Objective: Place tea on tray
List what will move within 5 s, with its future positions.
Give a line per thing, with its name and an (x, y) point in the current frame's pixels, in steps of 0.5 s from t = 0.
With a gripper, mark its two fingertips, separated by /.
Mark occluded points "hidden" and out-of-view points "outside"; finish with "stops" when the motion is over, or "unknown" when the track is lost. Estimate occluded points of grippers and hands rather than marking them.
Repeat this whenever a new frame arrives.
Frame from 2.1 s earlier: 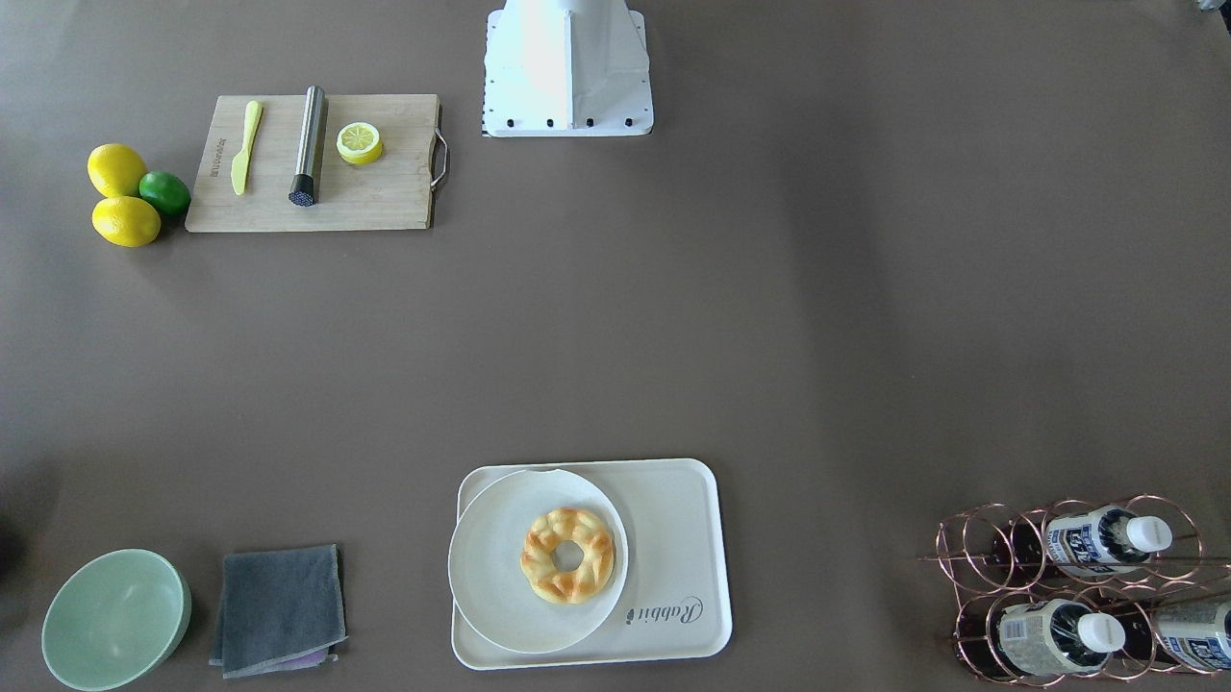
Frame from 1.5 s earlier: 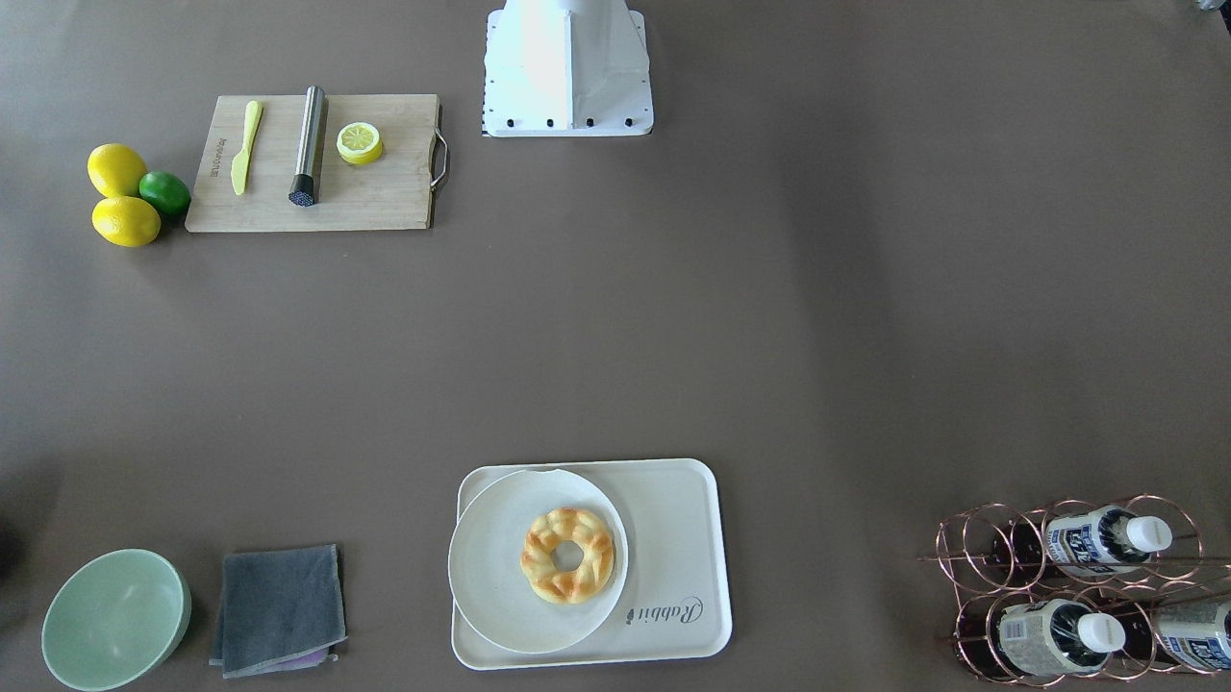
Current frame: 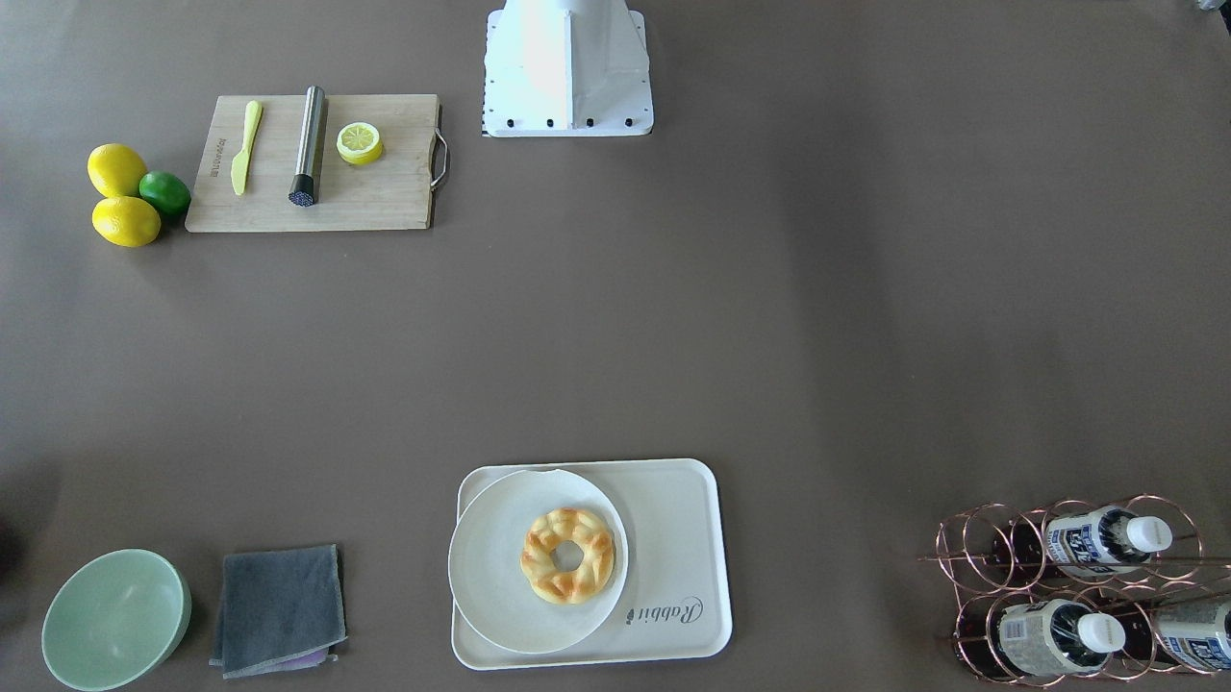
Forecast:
dark tea bottle with white cap: (1077, 544) (1077, 544) (1077, 544) (1077, 544) (1077, 544) (1077, 544) (1077, 544) (1077, 544) (1083, 544) (1094, 543) (1104, 542)
robot's left gripper: outside outside outside/(1229, 139) outside/(1199, 223) outside/(1150, 313) (1182, 414)/(1097, 405) (1191, 480)/(1101, 475) (1184, 523)/(1102, 518) (1177, 545)/(1112, 542) (1163, 548)/(1121, 547) (1169, 552)/(1135, 551)

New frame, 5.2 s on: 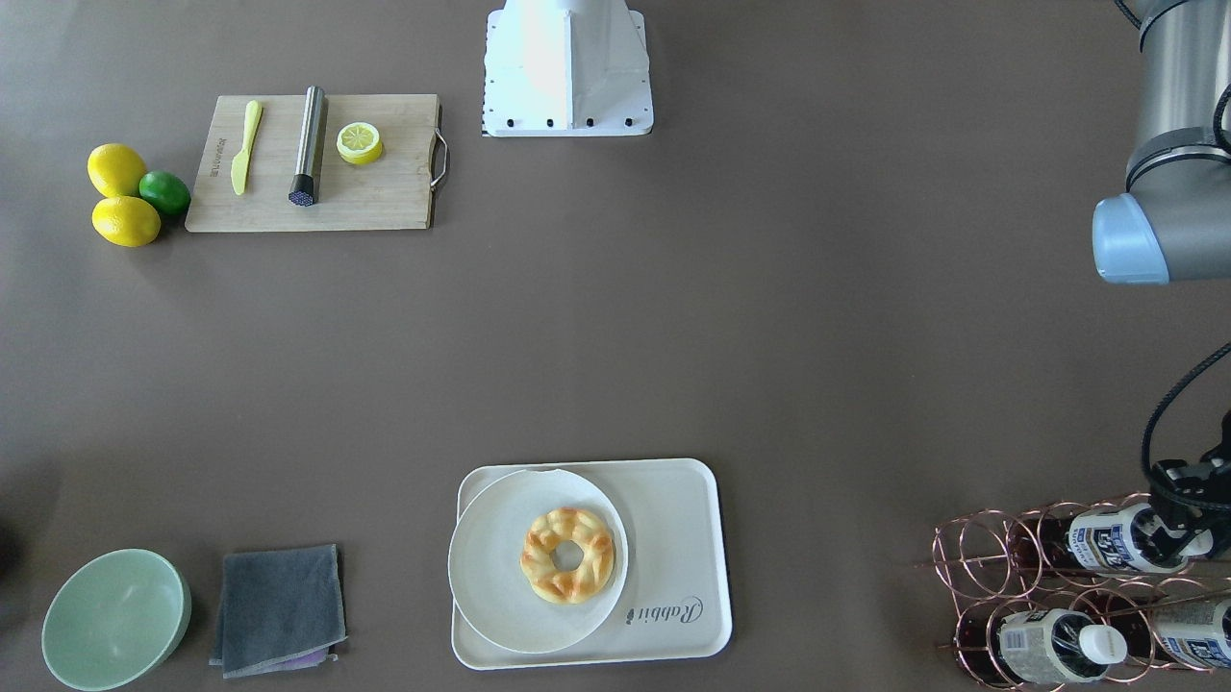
dark tea bottle with white cap: (1108, 542) (1043, 484) (930, 410) (820, 340) (741, 314) (662, 289) (595, 265) (588, 254) stops
robot's left gripper: (1193, 551)/(1157, 550) outside (1193, 383)/(1152, 382) (875, 316)/(839, 316) (672, 263)/(639, 261) (612, 231)/(582, 229) (611, 221)/(582, 220) (602, 211)/(574, 209) (600, 204)/(572, 202) (608, 207)/(580, 205) (628, 206)/(573, 202)

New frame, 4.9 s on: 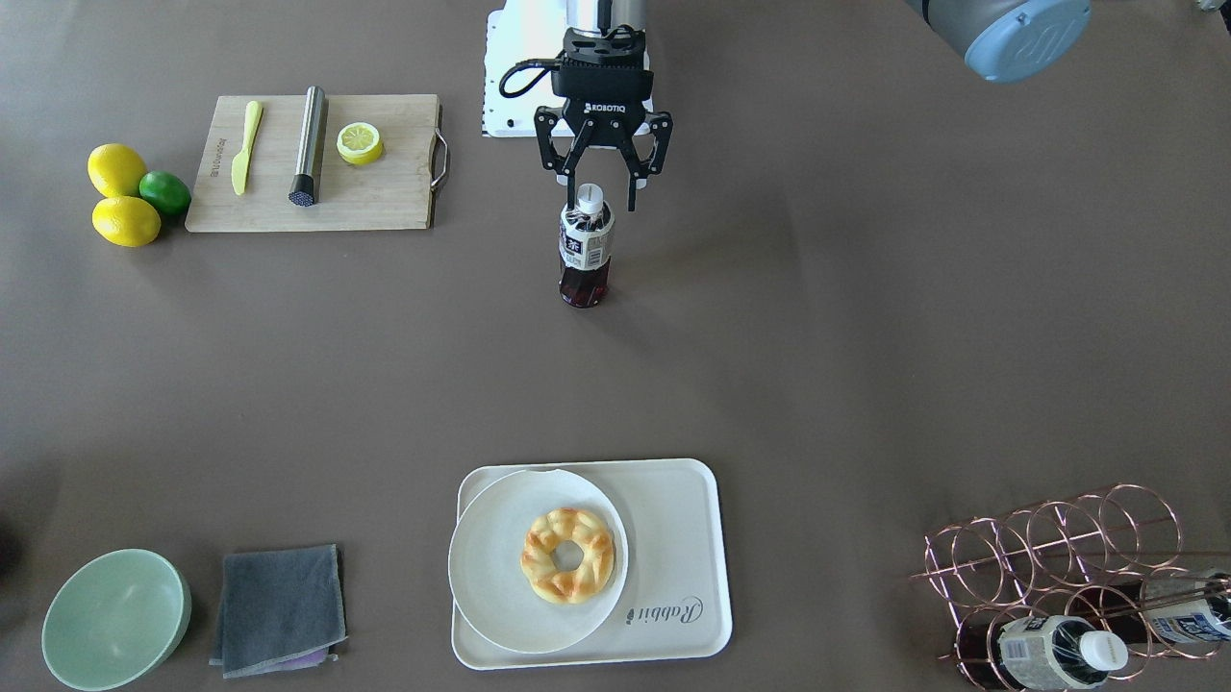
dark tea bottle with white cap: (585, 250) (583, 250) (583, 250) (583, 250) (583, 250) (583, 250) (583, 250) (583, 251) (584, 255) (584, 259) (603, 308)
robot's left gripper: (626, 207)/(574, 204) (640, 192)/(577, 186) (756, 194)/(682, 181) (959, 215)/(879, 197) (1112, 236)/(1026, 219) (1137, 243)/(1053, 228) (1176, 232)/(1094, 216) (1178, 222)/(1100, 203) (1181, 221)/(1103, 202) (1188, 226)/(1110, 207) (1196, 224)/(1119, 205)
robot's right gripper: outside outside outside (179, 155)/(89, 176) (443, 118)/(360, 128) (585, 106)/(507, 107) (618, 167)/(546, 170) (613, 195)/(546, 200) (608, 200)/(556, 203) (592, 209)/(565, 211) (619, 237)/(589, 238)

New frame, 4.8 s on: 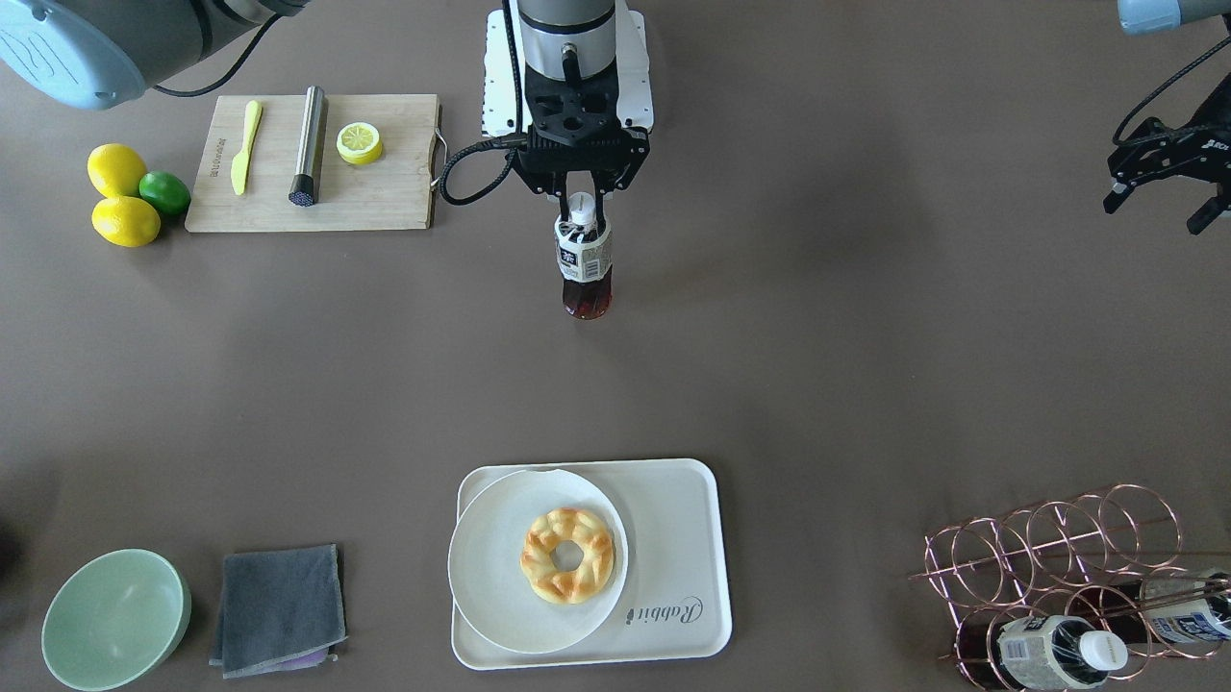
dark tea bottle with white cap: (585, 261) (624, 363) (664, 464) (679, 515) (680, 529) stops
robot's left gripper: (1189, 229)/(1111, 209) (1217, 205)/(1140, 188) outside/(1168, 166) outside/(1175, 159) outside/(1175, 159) outside/(1163, 153) (1216, 148)/(1152, 133) (1208, 140)/(1146, 124) (1200, 147)/(1140, 129) (1217, 173)/(1154, 160) outside/(1217, 173)
robot's right gripper: (596, 214)/(568, 216) (663, 292)/(631, 292) (709, 437)/(676, 437) (706, 504)/(673, 504) (721, 503)/(668, 502) (754, 422)/(654, 425) (554, 298)/(456, 312) (311, 271)/(210, 291) (12, 273)/outside outside outside

